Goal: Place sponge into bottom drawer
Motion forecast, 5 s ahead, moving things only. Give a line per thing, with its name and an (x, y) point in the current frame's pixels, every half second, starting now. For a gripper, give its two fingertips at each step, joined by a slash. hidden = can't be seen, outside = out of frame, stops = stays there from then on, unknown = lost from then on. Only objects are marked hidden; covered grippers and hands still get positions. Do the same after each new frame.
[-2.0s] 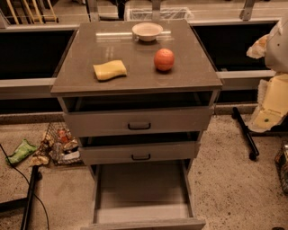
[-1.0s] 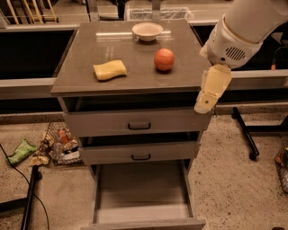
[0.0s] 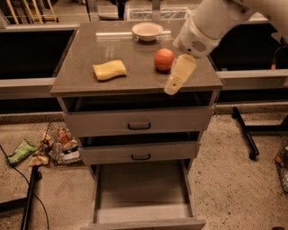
yellow sponge: (110, 70) (110, 70) (110, 70) (110, 70) (110, 70) (110, 70) (110, 70) (110, 68) (111, 65) (113, 64) (112, 67)
robot gripper: (169, 92)/(173, 75) (155, 89)/(159, 74) (141, 87)/(146, 72) (126, 83)/(131, 69) (112, 79)/(116, 65) (108, 80)/(112, 65) (106, 80)/(110, 64) (107, 77)/(110, 64) (108, 72)/(111, 60) (110, 72)/(114, 59) (110, 75)/(113, 62)

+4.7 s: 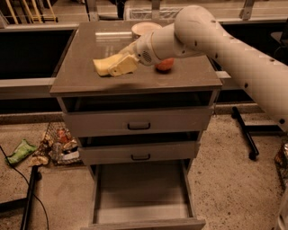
yellow sponge: (113, 65) (111, 69) (110, 80) (114, 100) (124, 128) (133, 135) (141, 142) (150, 153) (151, 158) (152, 164) (155, 179)
robot gripper: (111, 73)/(114, 59) (109, 76)/(113, 63) (108, 89)/(112, 73) (111, 109)/(115, 91) (122, 137)/(126, 118) (130, 144)/(134, 126) (139, 151)/(142, 133) (149, 162)/(152, 145) (150, 166)/(153, 150) (150, 173)/(153, 157) (153, 187)/(156, 173)

